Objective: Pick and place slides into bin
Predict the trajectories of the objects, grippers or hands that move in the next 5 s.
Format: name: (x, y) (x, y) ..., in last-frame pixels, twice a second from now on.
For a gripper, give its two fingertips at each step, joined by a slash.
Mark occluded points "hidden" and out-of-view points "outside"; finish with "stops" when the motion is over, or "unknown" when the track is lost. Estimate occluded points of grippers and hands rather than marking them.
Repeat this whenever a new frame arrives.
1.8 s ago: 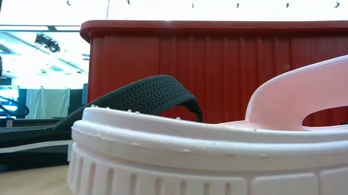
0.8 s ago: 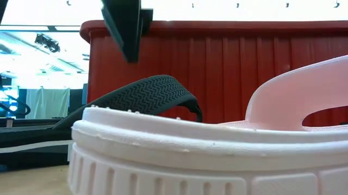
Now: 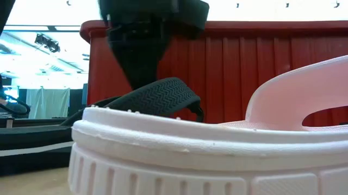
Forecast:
black flip-flop: (109, 132) (217, 4) hidden hidden hidden hidden hidden hidden hidden hidden hidden
black robot gripper: (148, 108)/(142, 105) outside outside outside (168, 59)/(162, 58) (164, 72)/(158, 71) (161, 83)/(154, 82) (162, 84)/(152, 83) (163, 82)/(147, 81) (162, 73)/(143, 72) outside

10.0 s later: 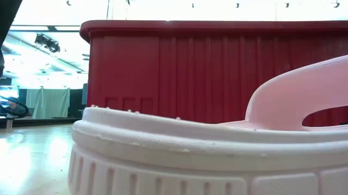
black flip-flop: hidden hidden hidden (340, 113) (310, 64) (281, 16) (262, 6) (245, 5) (243, 4) hidden (207, 1)

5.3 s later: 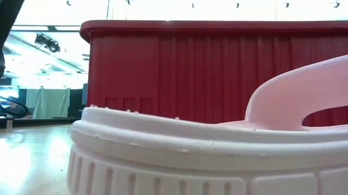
black flip-flop: hidden hidden hidden hidden (203, 3) (191, 3) (182, 3) (169, 3) hidden hidden hidden

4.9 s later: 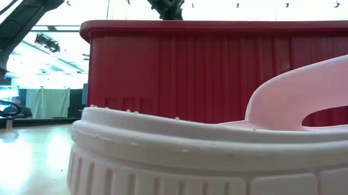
black robot gripper: (183, 37)/(178, 38) (204, 41)/(199, 43) (239, 41)/(234, 43) (259, 64)/(253, 67) (260, 76)/(254, 79) (247, 91)/(240, 93) (239, 104)/(228, 106) (239, 76)/(222, 77) (235, 30)/(219, 33) outside outside

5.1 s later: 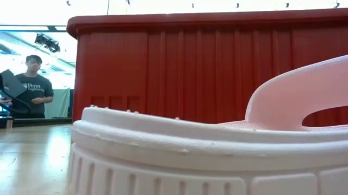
black robot gripper: outside outside outside outside outside outside outside outside outside (228, 53)/(209, 55) (209, 95)/(190, 96)

